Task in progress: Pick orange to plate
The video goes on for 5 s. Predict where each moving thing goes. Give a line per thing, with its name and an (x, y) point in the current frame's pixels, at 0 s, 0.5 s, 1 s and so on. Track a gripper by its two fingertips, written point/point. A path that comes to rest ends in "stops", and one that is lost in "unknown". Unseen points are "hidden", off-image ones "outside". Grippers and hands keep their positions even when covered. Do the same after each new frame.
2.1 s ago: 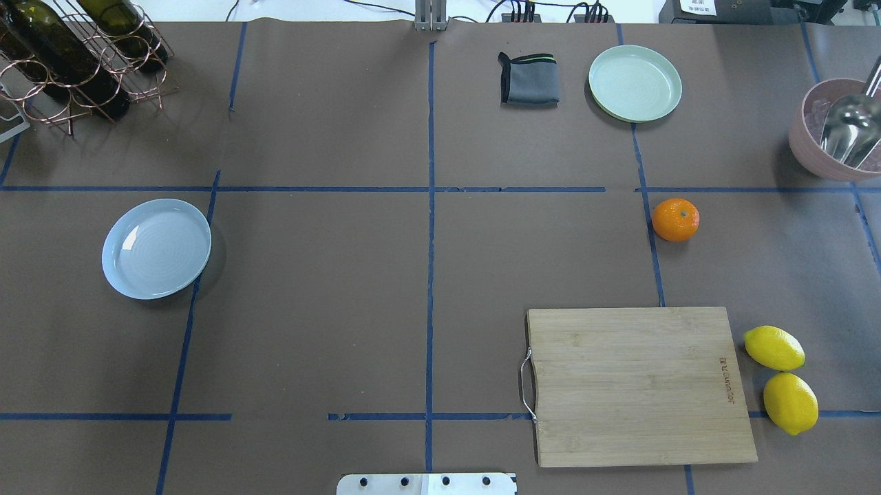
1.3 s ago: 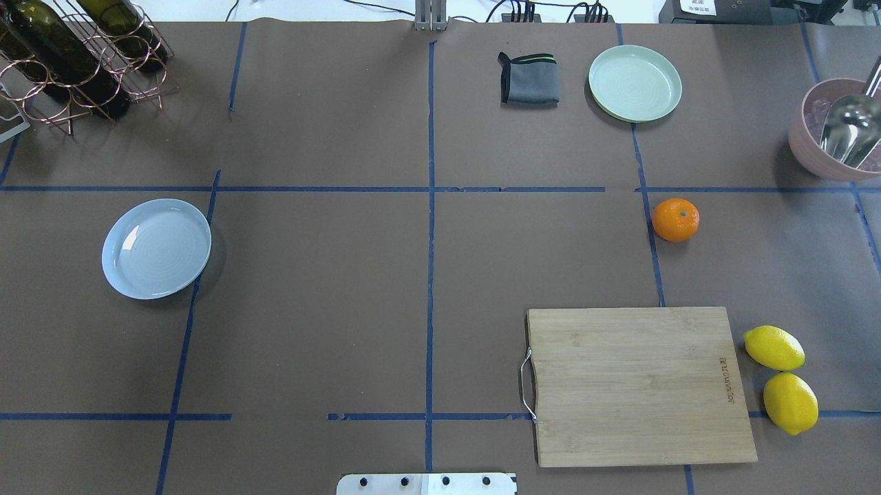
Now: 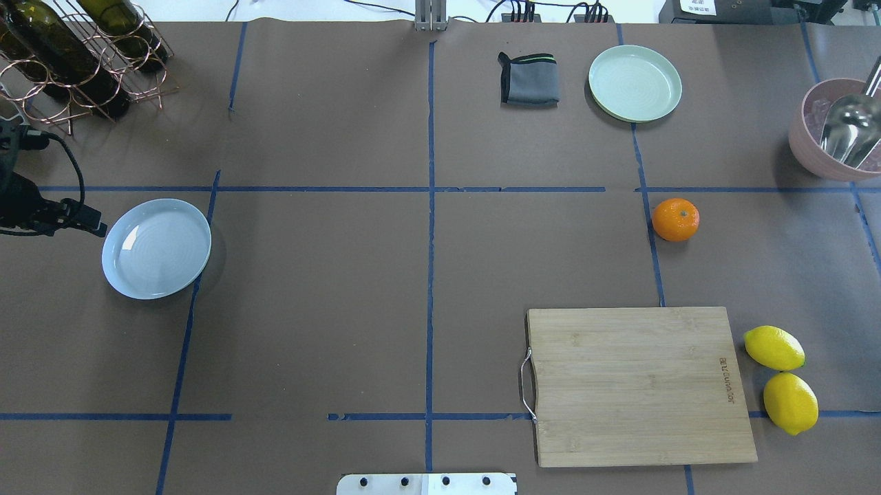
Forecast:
light blue plate: (157, 249) (157, 249) (157, 249) (158, 249) (194, 254) (322, 229) (419, 264) (434, 282) stops
robot's left gripper: (55, 231)/(103, 233) (79, 240)/(121, 242) (92, 245)/(125, 246) (104, 251)/(132, 252) (140, 251)/(141, 251) (268, 232)/(269, 232) (374, 272)/(375, 272) (379, 286)/(385, 285) (353, 263)/(390, 255) (328, 253)/(373, 242) (328, 253)/(373, 243)
robot's right gripper: outside outside outside outside outside outside outside outside (873, 164)/outside (783, 174)/(832, 174) (686, 202)/(735, 207)

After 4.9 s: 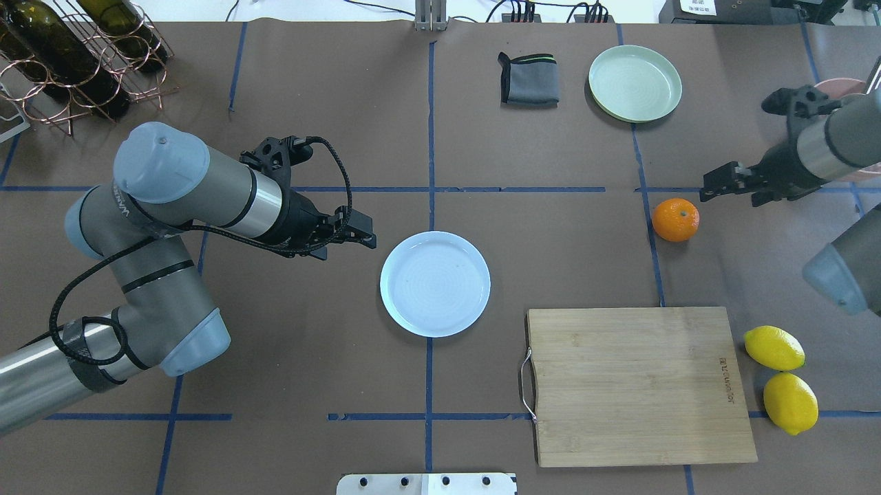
orange: (676, 220) (676, 220) (676, 220) (676, 220) (676, 220) (644, 210) (574, 213) (485, 254) (445, 281) (440, 279) (439, 275)
robot's left gripper: (328, 253)/(373, 243) (327, 254)/(373, 243) (326, 251)/(372, 239) (311, 248)/(357, 236) (226, 238)/(271, 230) (72, 201)/(121, 206) outside outside stops
robot's right gripper: (705, 197)/(754, 201) (659, 214)/(707, 218) (658, 218)/(706, 221) (654, 218)/(701, 221) (653, 221)/(698, 223) (637, 213)/(676, 215) (534, 201)/(573, 212) (439, 249)/(480, 263) (426, 275)/(467, 287) (419, 275)/(460, 286) (417, 271)/(459, 283)

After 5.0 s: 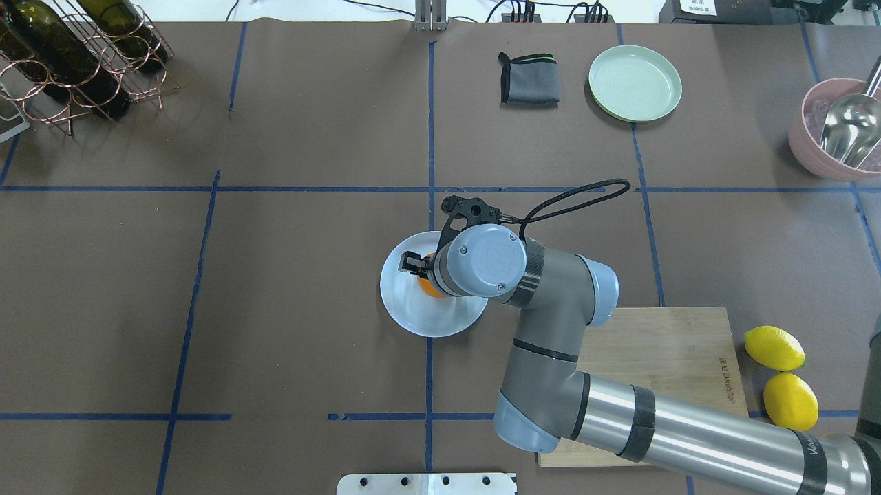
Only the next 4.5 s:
robot's right gripper: (416, 271)/(460, 282) (413, 268)/(462, 280) (442, 267)/(498, 281) (571, 226)/(633, 237) (787, 189)/(847, 184) outside outside outside stops

